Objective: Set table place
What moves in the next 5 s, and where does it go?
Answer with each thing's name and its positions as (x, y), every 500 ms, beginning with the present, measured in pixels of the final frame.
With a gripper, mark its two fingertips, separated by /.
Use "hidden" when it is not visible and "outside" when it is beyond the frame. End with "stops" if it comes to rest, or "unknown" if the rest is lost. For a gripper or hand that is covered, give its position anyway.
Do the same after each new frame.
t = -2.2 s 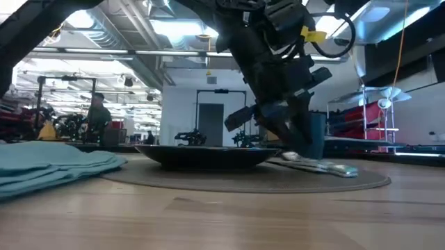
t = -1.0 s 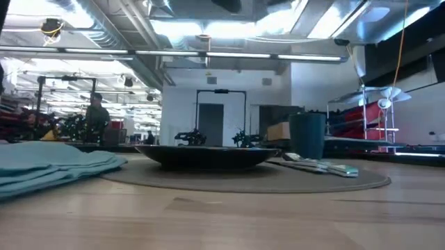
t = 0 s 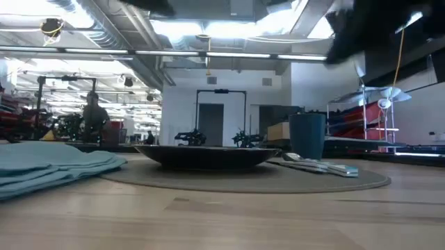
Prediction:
black plate: (208, 157) (208, 157) (208, 157) (208, 157) (208, 157) (209, 157) (209, 157) (209, 157) (213, 157) (218, 158) (219, 158)
round brown placemat: (242, 174) (242, 174) (242, 174) (242, 174) (242, 174) (242, 174) (243, 173) (243, 173) (248, 175) (255, 177) (257, 177)
knife with teal handle: (302, 166) (302, 166) (302, 166) (302, 166) (303, 166) (304, 166) (304, 166) (304, 166) (310, 167) (317, 168) (319, 169)
spoon with teal handle: (323, 165) (323, 165) (323, 165) (323, 165) (321, 165) (320, 164) (318, 164) (318, 164) (326, 165) (336, 166) (338, 166)
left gripper: (170, 17)/(174, 13) (167, 21)/(172, 17) (164, 26)/(169, 21) (159, 31)/(165, 26) (157, 31)/(163, 26) (154, 31)/(161, 25) (152, 35)/(158, 29) (148, 46)/(155, 41) (141, 44)/(148, 39) (134, 39)/(140, 34) (34, 71)/(39, 68)
right gripper: (327, 62)/(334, 62) (311, 123)/(317, 124) (298, 152)/(306, 154) (287, 158)/(299, 161) (289, 159)/(299, 161) (292, 159)/(299, 160) (304, 160)/(310, 161) (331, 163)/(339, 165) (344, 161)/(352, 162) (354, 158)/(361, 158) (355, 145)/(361, 146)

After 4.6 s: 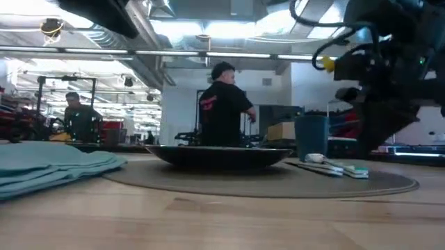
left gripper: (132, 38)/(138, 33) (6, 81)/(11, 78) outside (0, 112)/(1, 109) (0, 131)/(6, 128) (1, 149)/(13, 147) (0, 141)/(2, 138) outside outside outside (0, 144)/(0, 142)
right gripper: (357, 157)/(363, 157) (354, 142)/(360, 142) (354, 140)/(360, 140) (354, 138)/(360, 139) (353, 138)/(359, 138) (354, 138)/(359, 138) (354, 138)/(359, 138) (354, 138)/(359, 138) (353, 136)/(362, 137) (353, 134)/(365, 136) (353, 133)/(366, 135)

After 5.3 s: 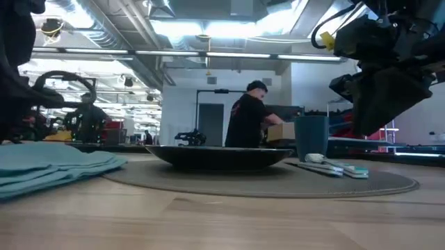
fork with teal handle: hidden hidden (21, 116) (14, 131) (10, 140) (10, 140) (10, 140) hidden hidden hidden hidden
left gripper: (0, 149)/(0, 146) (0, 147)/(3, 146) (0, 123)/(4, 121) (7, 104)/(13, 103) (18, 109)/(27, 109) (28, 129)/(40, 128) (32, 145)/(48, 145) (15, 149)/(38, 149) (17, 146)/(30, 145) (38, 129)/(48, 128) (58, 112)/(65, 112)

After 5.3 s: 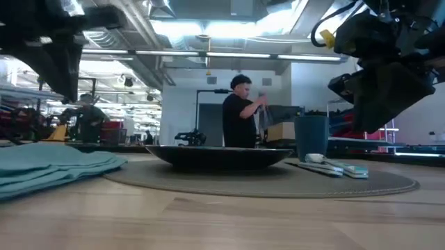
fork with teal handle: (31, 94) (33, 116) (35, 138) (37, 147) (38, 154) (39, 158) (39, 158) (37, 157) (33, 154) (32, 153) (38, 158)
left gripper: (71, 101)/(76, 101) (45, 123)/(55, 122) (20, 145)/(34, 143) (10, 156)/(26, 153) (4, 156)/(21, 155) (18, 142)/(31, 140) (19, 119)/(29, 116) (12, 114)/(24, 112) (26, 139)/(36, 137) (38, 154)/(48, 153) (33, 150)/(42, 148)
right gripper: (353, 132)/(371, 133) (354, 132)/(372, 133) (356, 132)/(373, 133) (356, 132)/(373, 133) (356, 132)/(373, 133) (356, 132)/(373, 133) (353, 132)/(369, 134) (350, 132)/(363, 134) stops

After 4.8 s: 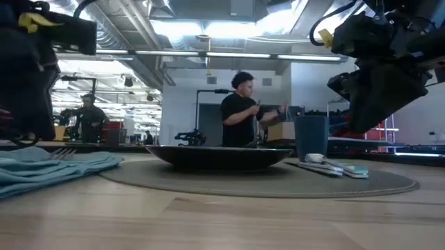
fork with teal handle: (39, 158) (38, 158) (66, 155) (80, 153) (88, 153) stops
folded teal cloth napkin: (47, 169) (45, 168) (54, 167) (56, 164) stops
left gripper: (44, 141)/(53, 140) (15, 162)/(25, 161) (47, 160)/(56, 158) (58, 157)/(67, 156) (66, 155)/(74, 154) (66, 152)/(73, 153) outside outside outside outside outside
right gripper: (349, 132)/(362, 133) (350, 132)/(364, 133) (350, 132)/(364, 133) (350, 132)/(364, 133) (350, 132)/(364, 133) (351, 132)/(366, 133) (354, 132)/(370, 133) (355, 134)/(371, 135) (356, 136)/(372, 137) (346, 133)/(359, 134) (325, 85)/(332, 88)

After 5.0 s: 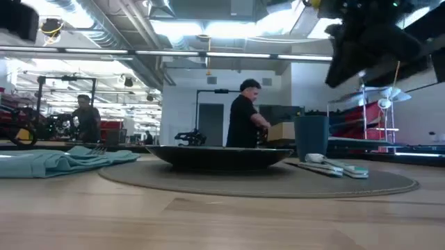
left gripper: outside (4, 73)/(12, 70) (9, 72)/(18, 68) (16, 72)/(26, 68) (17, 69)/(26, 65) (26, 50)/(34, 47) (34, 31)/(42, 29) (9, 18)/(16, 15) (55, 51)/(73, 28) (76, 72)/(94, 45) (80, 85)/(96, 59)
right gripper: (326, 84)/(333, 87) (310, 99)/(315, 101) (307, 122)/(313, 123) (308, 133)/(315, 134) (309, 128)/(316, 129) (314, 112)/(319, 113) (318, 95)/(323, 97) (321, 24)/(331, 45) (329, 3)/(332, 28) (343, 4)/(346, 27) (359, 5)/(364, 27)

